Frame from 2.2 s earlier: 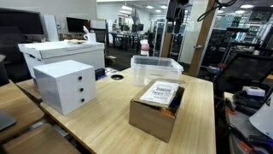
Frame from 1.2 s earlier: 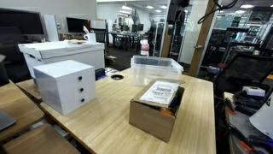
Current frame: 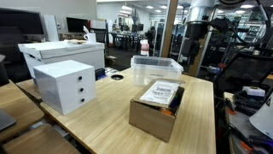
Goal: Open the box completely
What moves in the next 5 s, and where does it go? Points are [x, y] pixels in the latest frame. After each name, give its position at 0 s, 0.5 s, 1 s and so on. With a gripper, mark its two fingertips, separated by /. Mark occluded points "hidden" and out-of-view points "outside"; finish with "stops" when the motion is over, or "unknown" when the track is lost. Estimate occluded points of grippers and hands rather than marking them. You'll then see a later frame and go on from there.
gripper: [191, 65]/[184, 66] [194, 72]/[190, 75] [195, 79]/[194, 84] [196, 89]/[195, 95] [188, 99]/[187, 103] [183, 100]/[183, 101] [178, 95]/[178, 95] [173, 89]/[173, 89] [176, 90]/[176, 90] [179, 91]/[179, 91] [179, 93]/[179, 93]

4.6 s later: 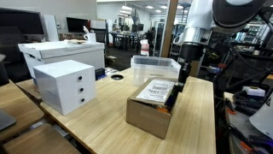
brown cardboard box: [153, 107] [152, 107] [151, 106] [149, 105] [148, 104] [146, 101] [144, 101] [144, 105] stops
gripper: [179, 92]/[179, 92] [179, 94]/[179, 94] [172, 90]/[172, 90] [166, 84]/[166, 84] [157, 75]/[157, 75] [141, 67]/[141, 67] [128, 69]/[128, 69] [136, 81]/[136, 81] [137, 75]/[135, 75] [137, 57]/[130, 58] [143, 47]/[135, 48]

